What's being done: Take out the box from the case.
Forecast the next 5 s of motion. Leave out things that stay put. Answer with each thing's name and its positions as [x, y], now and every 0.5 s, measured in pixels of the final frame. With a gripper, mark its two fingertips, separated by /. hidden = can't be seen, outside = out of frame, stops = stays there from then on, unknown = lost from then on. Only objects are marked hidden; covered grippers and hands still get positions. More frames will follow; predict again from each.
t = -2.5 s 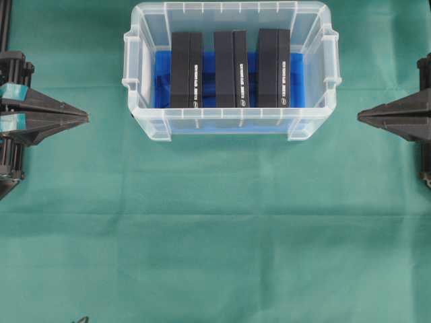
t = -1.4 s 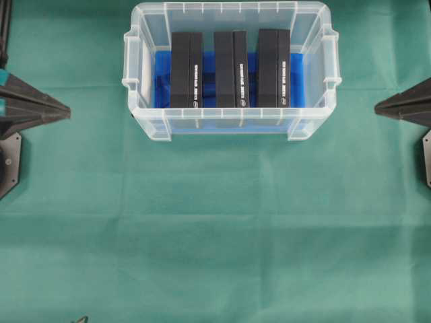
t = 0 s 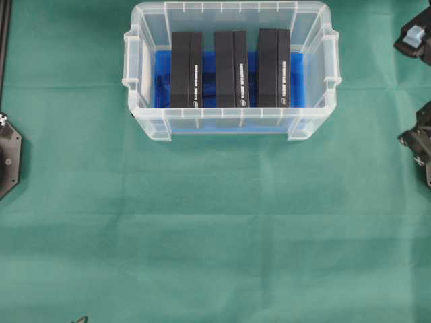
robot's left gripper: [9, 127]/[9, 127] outside [15, 94]/[16, 94] [16, 52]/[19, 52] outside/[32, 54] outside/[39, 54] stops
robot's right gripper: [421, 126]/[423, 125] [418, 112]/[420, 111] [414, 75]/[416, 74] [411, 43]/[413, 43] [397, 42]/[427, 39] [386, 41]/outside [386, 40]/outside [360, 35]/[414, 38] [295, 28]/[348, 30] [234, 44]/[285, 44] [206, 53]/[257, 53]

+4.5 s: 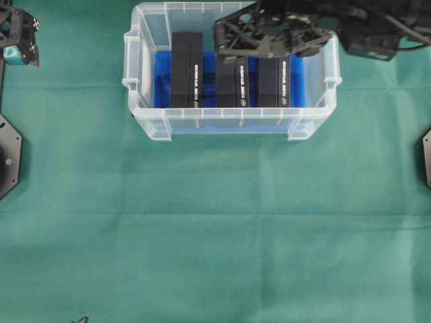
robot's right gripper: [232, 45]/[283, 45] [205, 53]/[256, 52] [203, 56]/[254, 55] [203, 55]/[253, 54] [203, 55]/[254, 54] [202, 57]/[251, 56] [207, 60]/[255, 58] [206, 59]/[253, 58] [205, 64]/[252, 63] [205, 67]/[251, 66] [212, 67]/[245, 66]

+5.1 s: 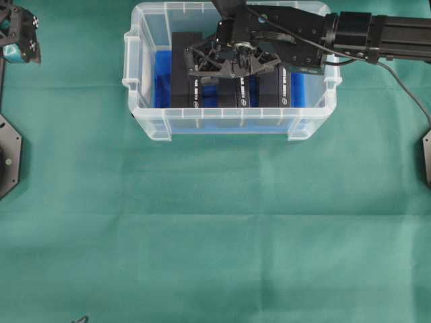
black rectangular box: [233, 77] [233, 77] [232, 65] [235, 46] [236, 36] [236, 28] [236, 25] [236, 25] [235, 33] [234, 70] [234, 107]
robot's right gripper: [212, 67]/[245, 66] [213, 66]/[246, 66] [210, 50]/[245, 50] [214, 24]/[253, 25] [213, 9]/[254, 11] [213, 7]/[254, 9] [213, 6]/[255, 8] [213, 6]/[255, 8] [211, 13]/[253, 15] [214, 38]/[257, 40] [212, 75]/[255, 77]

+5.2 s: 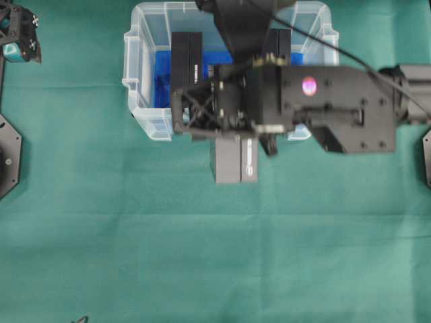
black rectangular box: [234, 124] [235, 169] [236, 188] [232, 198] [231, 209] [235, 216] [238, 218] [238, 218] [237, 217] [239, 212] [239, 212]
robot's right gripper: [210, 101]/[255, 103] [213, 154]/[258, 156] [213, 168]/[258, 170] [208, 179]/[252, 181] [208, 193]/[249, 194] [216, 201]/[254, 202] [224, 206]/[259, 207] [217, 205]/[251, 206] [216, 204]/[263, 205] [214, 200]/[262, 201] [212, 188]/[262, 190]

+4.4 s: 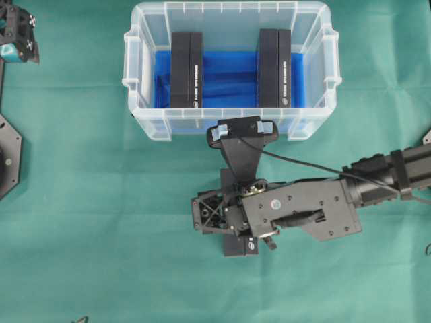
robot's right gripper: [215, 200]/[263, 201] [212, 192]/[261, 194] [211, 174]/[265, 176] [210, 167]/[266, 169] [238, 164]/[295, 165] [313, 163]/[370, 163] [361, 154]/[417, 155] [364, 132]/[418, 133] [368, 67]/[421, 67] [370, 36]/[422, 36] [369, 36]/[421, 36]

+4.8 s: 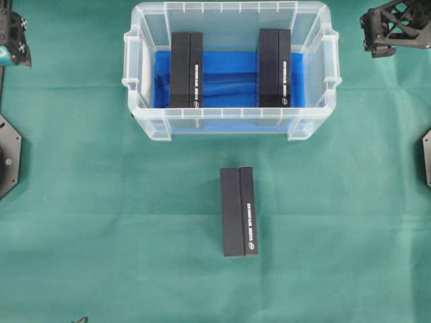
robot's left gripper: outside/[32, 53] outside/[32, 54] [18, 56]/[69, 55] [85, 40]/[138, 40] [148, 43]/[201, 45] [159, 43]/[212, 46] [158, 42]/[212, 45] [158, 42]/[212, 45] [157, 43]/[211, 46] [158, 50]/[209, 54] [164, 58]/[212, 62]
robot's right gripper: [369, 36]/[421, 36] [369, 37]/[421, 37] [368, 36]/[419, 36] [367, 36]/[418, 36] [363, 35]/[413, 35] stops

